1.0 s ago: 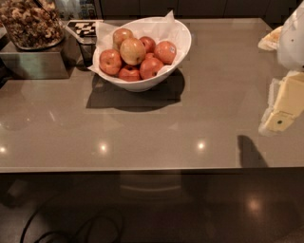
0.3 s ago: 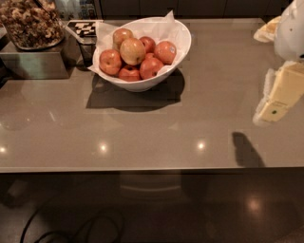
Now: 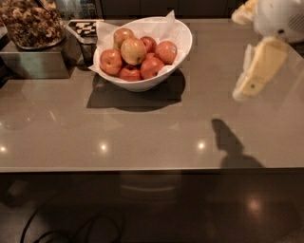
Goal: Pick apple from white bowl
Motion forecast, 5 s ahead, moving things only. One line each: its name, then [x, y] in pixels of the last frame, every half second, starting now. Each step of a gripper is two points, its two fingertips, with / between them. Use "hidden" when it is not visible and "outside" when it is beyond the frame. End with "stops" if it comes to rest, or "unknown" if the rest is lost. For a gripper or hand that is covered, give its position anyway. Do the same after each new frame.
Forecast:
robot gripper: [237, 97]/[234, 18] [211, 71]/[208, 5] [209, 65]/[210, 0] [196, 57]/[204, 0] [183, 51]/[192, 0] [177, 52]/[185, 0] [167, 55]/[175, 5] [155, 59]/[163, 12] [142, 64]/[151, 20] [136, 67]/[146, 26] [130, 70]/[142, 31]

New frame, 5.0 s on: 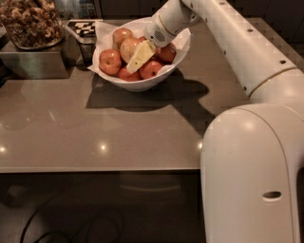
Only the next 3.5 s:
yellow-red apple: [133, 51] [133, 51] [133, 51] [134, 48] [134, 47] [134, 47] [135, 39] [135, 31]
red-orange apple: [123, 39] [123, 39] [123, 39] [119, 41] stops
robot gripper: [130, 70]/[142, 31] [123, 65]/[135, 29] [122, 61]/[135, 29] [123, 56]/[136, 33] [123, 56]/[135, 35] [123, 56]/[135, 35] [123, 49]/[135, 27] [123, 42]/[134, 19]

